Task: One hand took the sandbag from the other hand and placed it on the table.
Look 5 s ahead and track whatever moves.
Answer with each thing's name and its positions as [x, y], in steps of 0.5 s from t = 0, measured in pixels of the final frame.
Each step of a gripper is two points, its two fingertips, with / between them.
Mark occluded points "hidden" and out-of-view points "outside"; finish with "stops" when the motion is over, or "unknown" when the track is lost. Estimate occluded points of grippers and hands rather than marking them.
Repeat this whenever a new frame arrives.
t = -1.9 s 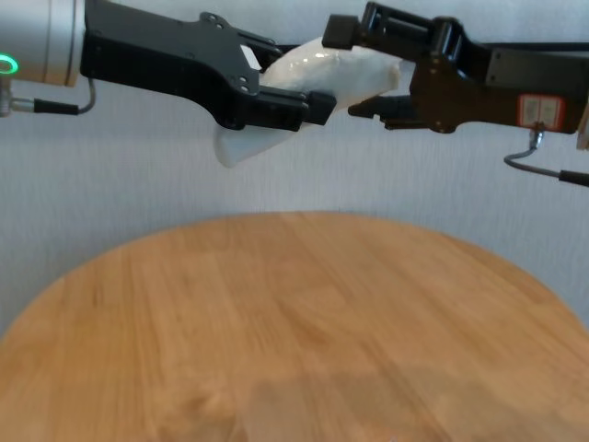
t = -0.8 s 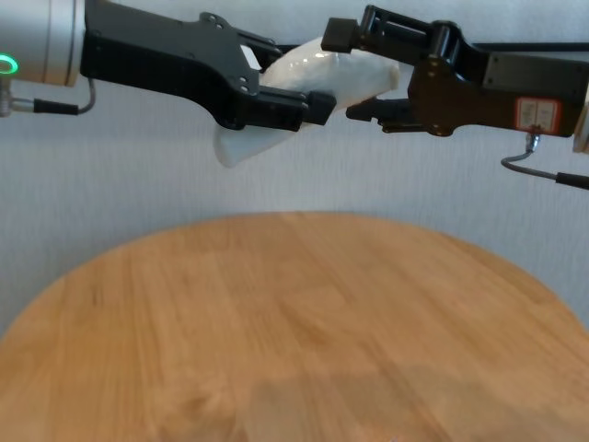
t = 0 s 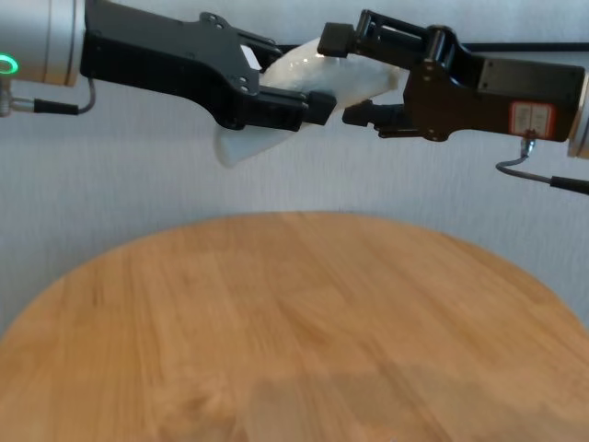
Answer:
robot's left gripper: [319, 56]/[338, 86] [319, 56]/[338, 86] [319, 56]/[338, 86] [319, 56]/[338, 86] [319, 56]/[338, 86] [319, 56]/[338, 86] [319, 56]/[338, 86] [318, 53]/[340, 89] [313, 46]/[345, 97] [309, 42]/[346, 101] [311, 34]/[348, 94]
robot's right gripper: [317, 28]/[337, 99] [316, 30]/[336, 100] [316, 30]/[336, 98] [317, 38]/[332, 91] [319, 44]/[331, 85] stops

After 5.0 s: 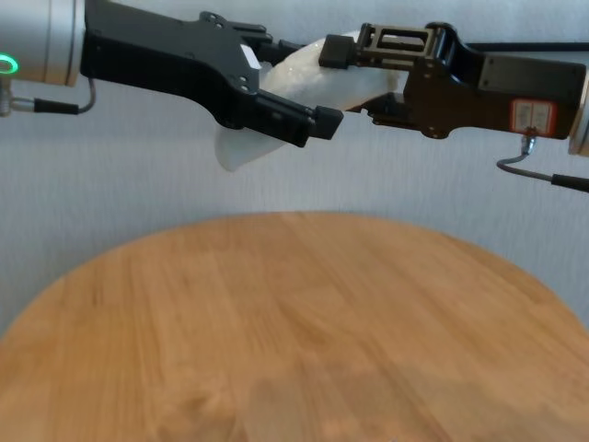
white plastic-wrapped sandbag: [309, 98] [309, 98] [309, 98] [309, 98] [309, 98] [309, 98] [309, 98] [309, 98] [325, 111] [376, 122] [411, 159]
robot's left gripper: [311, 34]/[348, 94] [328, 7]/[363, 72] outside/[343, 56] outside/[273, 37] outside/[216, 42] outside/[196, 56] [123, 6]/[178, 70] [113, 37]/[167, 98] [113, 51]/[167, 110] stops
robot's right gripper: [320, 45]/[331, 85] [320, 45]/[331, 85] [320, 45]/[331, 85] [320, 45]/[331, 85] [320, 45]/[331, 85] [320, 45]/[331, 85] [320, 45]/[331, 85] [320, 45]/[331, 85] [332, 63]/[347, 98] [379, 94]/[399, 119] [431, 137]/[453, 156]

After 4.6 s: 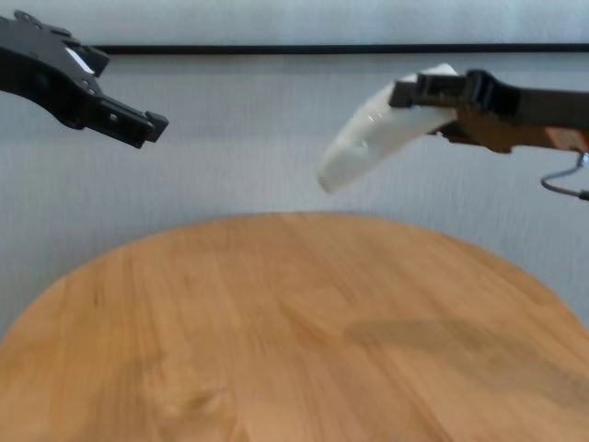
white plastic-wrapped sandbag: [387, 124] [416, 168] [445, 212] [455, 235] [450, 246] [441, 262] [441, 260] [442, 258] [437, 269] [426, 289] [428, 291]
robot's right gripper: [391, 101]/[411, 125] [438, 147]/[461, 165] [450, 186]/[474, 201] [447, 209]/[472, 223] [443, 226]/[469, 238] [439, 250]/[465, 262] [436, 256]/[461, 270] [436, 253]/[461, 267] [433, 251]/[464, 268] [428, 248]/[470, 271] [423, 239]/[467, 263]

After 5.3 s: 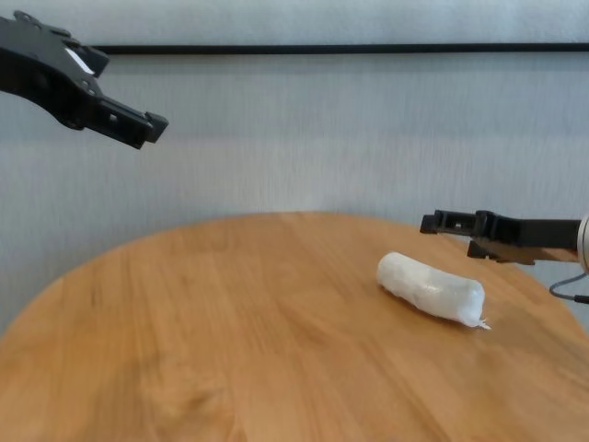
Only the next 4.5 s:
robot's right gripper: [418, 226]/[460, 251] [403, 198]/[443, 225] [386, 178]/[421, 208] [372, 166]/[405, 199] [367, 154]/[398, 189] [361, 155]/[392, 191] stops

